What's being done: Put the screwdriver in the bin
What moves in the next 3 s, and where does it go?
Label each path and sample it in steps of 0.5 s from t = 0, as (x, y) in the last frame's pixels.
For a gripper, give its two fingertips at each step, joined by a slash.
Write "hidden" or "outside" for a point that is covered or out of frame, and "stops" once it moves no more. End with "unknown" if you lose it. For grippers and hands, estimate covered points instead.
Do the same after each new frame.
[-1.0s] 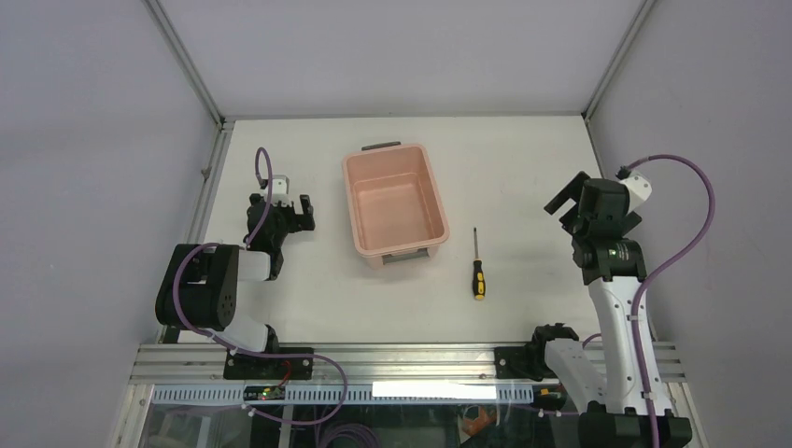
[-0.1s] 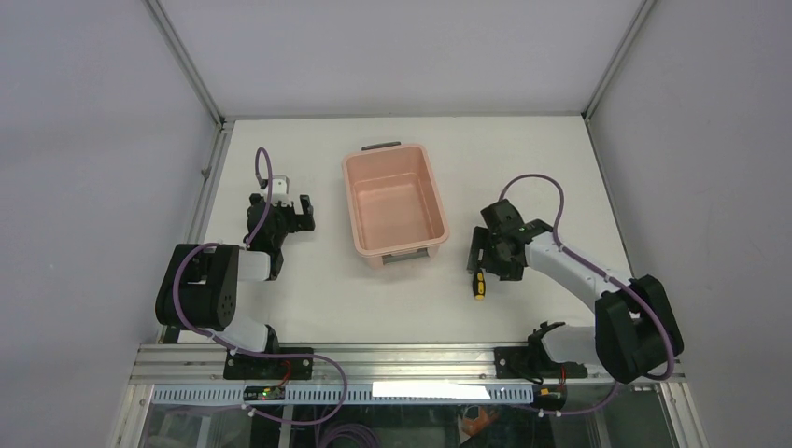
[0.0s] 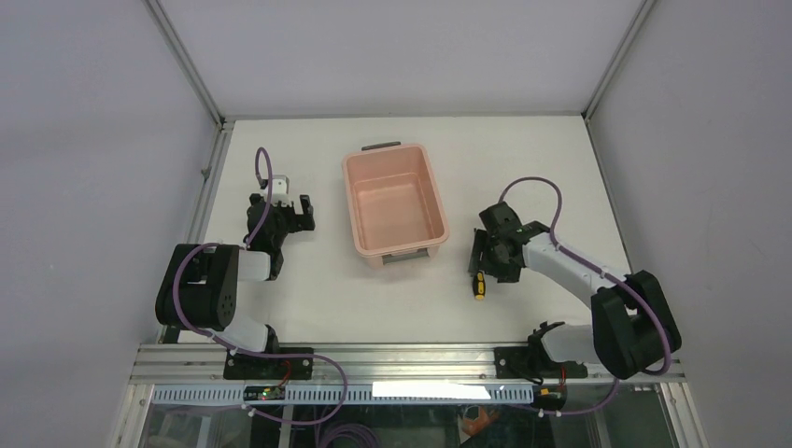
screwdriver with black and yellow handle: (478, 266) (474, 222) (458, 178) (411, 204) (397, 217) stops
right gripper: (471, 272)/(485, 274) (468, 234)/(481, 236) (454, 195)/(466, 200) (407, 216)/(418, 216) (387, 224)/(406, 222) (439, 195)/(461, 196) (497, 177)/(517, 179)

